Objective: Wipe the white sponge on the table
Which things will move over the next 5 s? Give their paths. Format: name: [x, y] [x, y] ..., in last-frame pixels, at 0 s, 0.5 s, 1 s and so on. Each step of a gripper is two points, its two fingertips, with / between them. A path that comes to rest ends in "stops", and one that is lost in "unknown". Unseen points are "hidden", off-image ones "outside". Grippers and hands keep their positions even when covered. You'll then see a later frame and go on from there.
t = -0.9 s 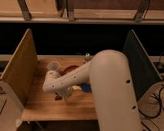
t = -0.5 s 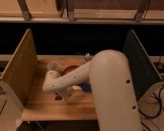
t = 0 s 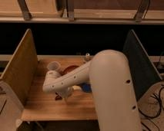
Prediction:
robot's right gripper: [67, 102]/[79, 90] [67, 102]/[79, 90] [72, 98]/[84, 87] [77, 95]/[91, 86] [74, 96]/[87, 85] [72, 94]/[82, 81] [77, 94]/[87, 81] [91, 94]/[103, 84] [83, 91]/[96, 83] [76, 92]/[89, 84] [81, 93]/[90, 87]

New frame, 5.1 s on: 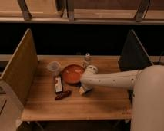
blue sponge: [85, 89] [84, 89] [80, 94] [85, 93] [89, 92] [93, 91] [84, 93] [87, 96] [94, 98] [91, 95] [88, 91]
robot's right gripper: [82, 92]/[90, 87] [83, 90]/[84, 89] [81, 96]/[82, 95] [88, 100]/[89, 99] [94, 97]/[94, 96] [91, 91]/[92, 91] [81, 94]/[81, 93] [83, 100]/[84, 99] [93, 99]/[94, 99] [95, 92]/[96, 92] [86, 91]/[87, 89]

